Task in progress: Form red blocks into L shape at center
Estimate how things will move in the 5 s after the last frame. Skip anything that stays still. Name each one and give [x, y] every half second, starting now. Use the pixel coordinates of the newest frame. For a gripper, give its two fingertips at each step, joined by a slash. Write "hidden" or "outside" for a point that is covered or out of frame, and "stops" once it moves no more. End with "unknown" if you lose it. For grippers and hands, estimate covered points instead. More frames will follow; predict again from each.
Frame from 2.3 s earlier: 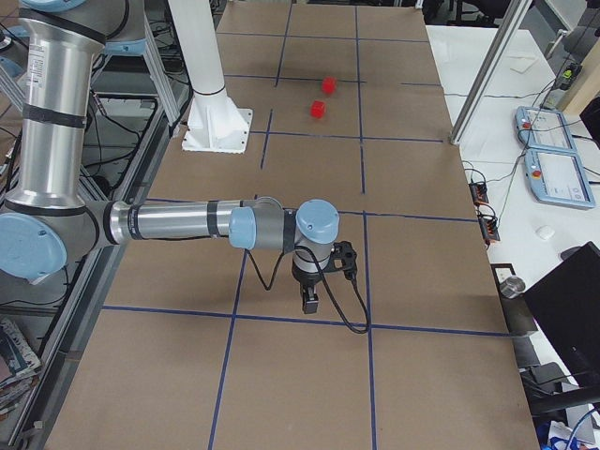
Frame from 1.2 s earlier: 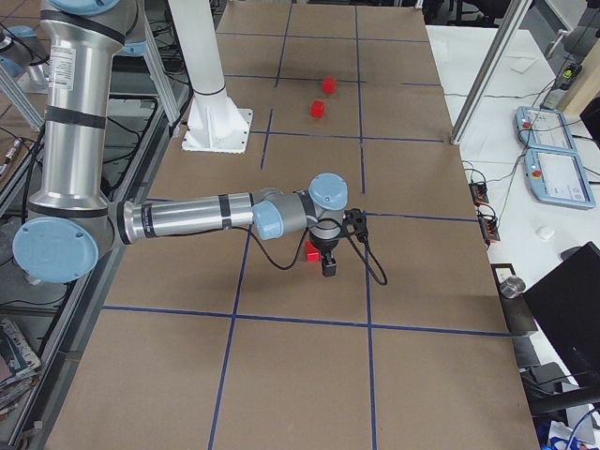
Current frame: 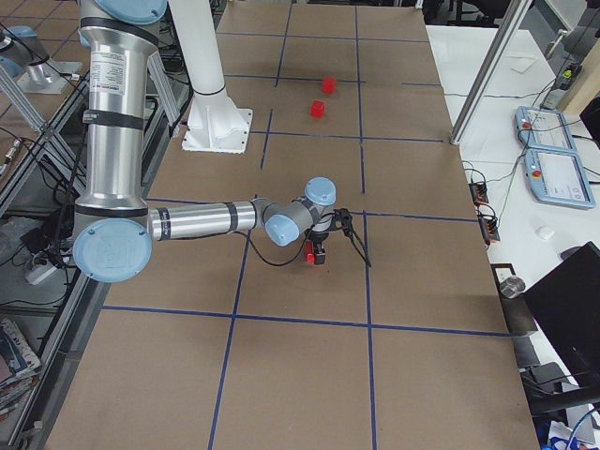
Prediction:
red block: [312, 251] [315, 248] [317, 246] [321, 204] [325, 162] [324, 144] [320, 138] [317, 131] stops
robot's right gripper: [312, 240]/[317, 263] [310, 246]/[315, 267] [317, 235]/[320, 248] [329, 193]/[330, 205] [327, 157]/[327, 167] [323, 135]/[322, 144] [317, 131]/[315, 140] [316, 130]/[315, 138] [316, 132]/[315, 140] [317, 128]/[316, 140] [329, 118]/[328, 133]

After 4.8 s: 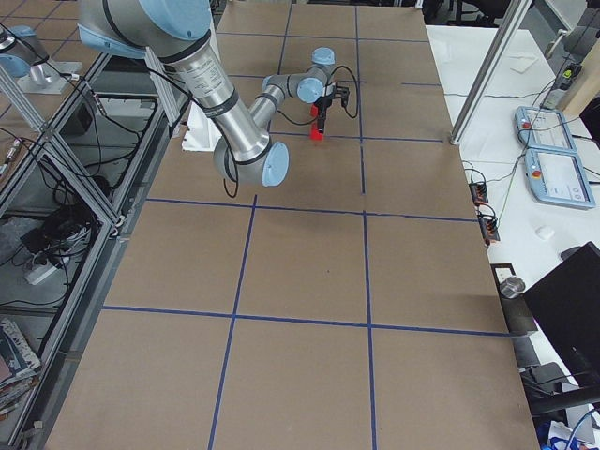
robot's left gripper: outside/[324, 3] outside/[325, 5] outside/[335, 5] [349, 1]/[343, 8] [349, 14]/[344, 21] [338, 49]/[331, 55] [326, 83]/[320, 92] [322, 98]/[318, 109] [320, 106]/[317, 117] [319, 111]/[316, 121] [321, 113]/[320, 119]
robot's right gripper: [323, 120]/[321, 134] [348, 121]/[348, 137] [375, 162]/[380, 180] [360, 218]/[370, 241] [308, 259]/[317, 287] [292, 276]/[299, 307] [291, 280]/[297, 312] stops

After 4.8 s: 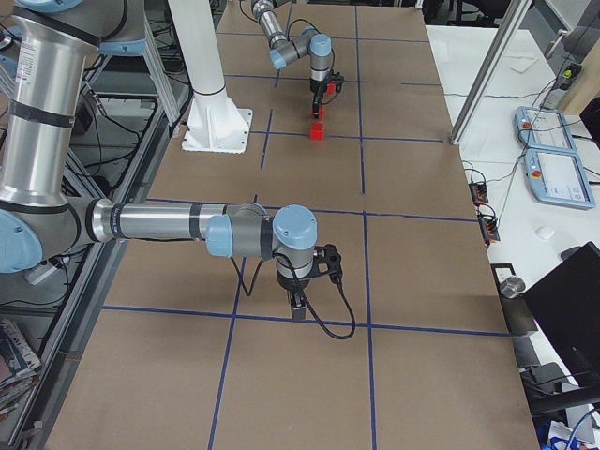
red block: [318, 111] [328, 109] [336, 117] [340, 127] [337, 129] [335, 131] [333, 132] stops
robot's left gripper: [319, 114]/[317, 120] [328, 110]/[327, 117] [339, 121]/[339, 129] [336, 131]/[336, 139] [333, 133]/[333, 141] stops

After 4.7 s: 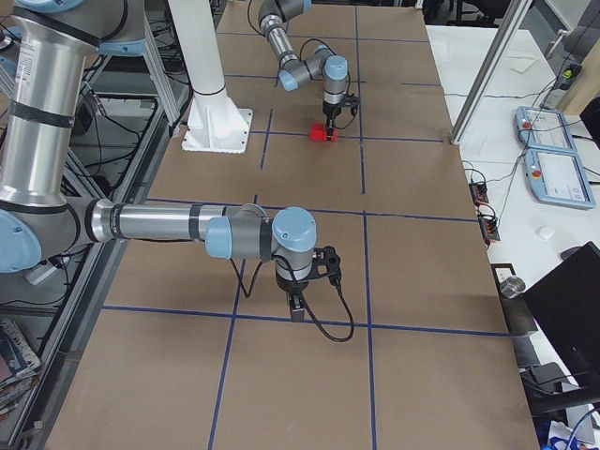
robot's left gripper: [330, 134]/[329, 142] [329, 134]/[329, 142] [329, 134]/[329, 142] [329, 134]/[329, 142] [329, 134]/[329, 142] [329, 133]/[328, 142] [329, 126]/[327, 138] [332, 99]/[328, 111] [337, 81]/[330, 91] [339, 76]/[333, 87] [335, 75]/[331, 86]

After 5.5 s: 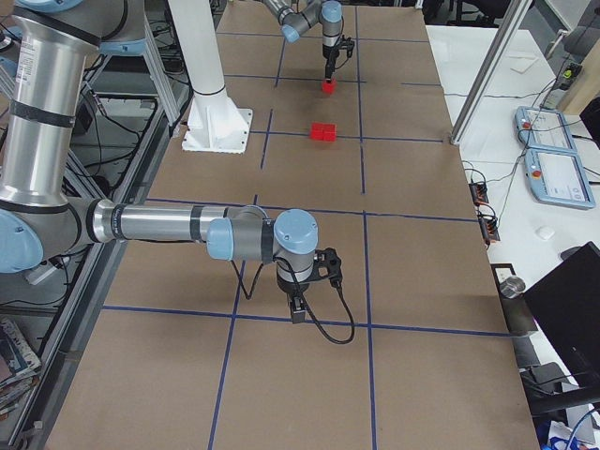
red block: [328, 85] [328, 85] [329, 86] [330, 86] [331, 87] [334, 87] [334, 94] [333, 104] [331, 115] [330, 119] [329, 121]
robot's left gripper: [332, 76]/[328, 87] [333, 80]/[330, 91] [332, 85]/[329, 95] [330, 89]/[328, 96] [331, 90]/[331, 96] [335, 91]/[341, 96] [325, 102]/[336, 104] [325, 117]/[337, 118] [325, 121]/[336, 122] [323, 125]/[335, 126] [323, 126]/[335, 127]

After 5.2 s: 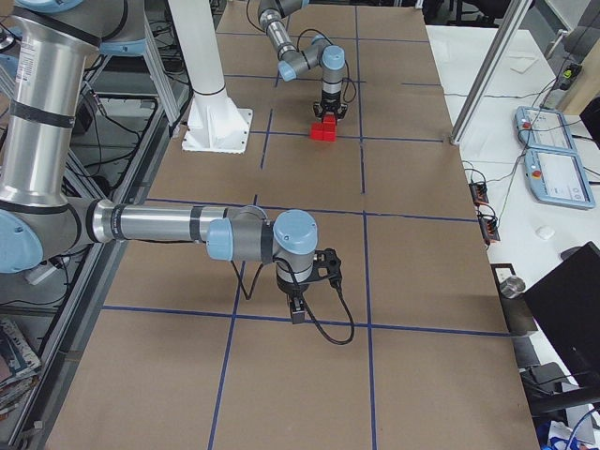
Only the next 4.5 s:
robot's left gripper: [323, 127]/[335, 127] [323, 127]/[334, 127] [323, 128]/[335, 129] [324, 129]/[336, 130] [320, 127]/[340, 128] [315, 110]/[335, 114] [313, 77]/[328, 84] [327, 48]/[330, 58] [336, 16]/[333, 26] outside/[324, 3]

